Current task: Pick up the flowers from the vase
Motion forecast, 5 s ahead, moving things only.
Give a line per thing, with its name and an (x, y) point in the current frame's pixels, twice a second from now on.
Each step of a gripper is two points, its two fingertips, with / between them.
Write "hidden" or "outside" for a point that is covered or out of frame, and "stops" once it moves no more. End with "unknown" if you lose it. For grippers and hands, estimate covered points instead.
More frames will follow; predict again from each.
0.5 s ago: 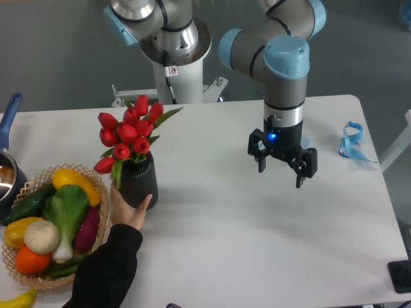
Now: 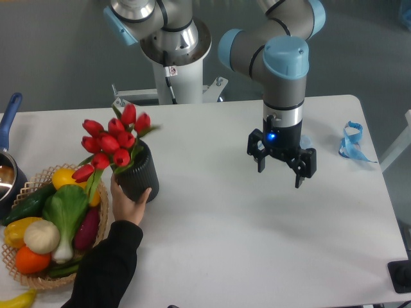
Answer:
red tulip bouquet: (116, 148) (115, 147) (114, 147) (114, 147) (114, 147) (106, 147) (95, 146) (97, 141) (105, 116) (152, 89) (230, 89)
black ribbed vase: (137, 172) (136, 171) (136, 171) (136, 171) (136, 171) (133, 173) (127, 177) (120, 170) stops
gripper: (297, 184)/(263, 170) (288, 177)/(254, 164) (262, 175)/(228, 161) (203, 165)/(171, 146) (145, 150)/(119, 126) (127, 157)/(104, 129) (111, 149)/(110, 148) (109, 142)/(109, 142) (110, 119)/(110, 119) (135, 90)/(135, 90) (219, 94)/(219, 94)

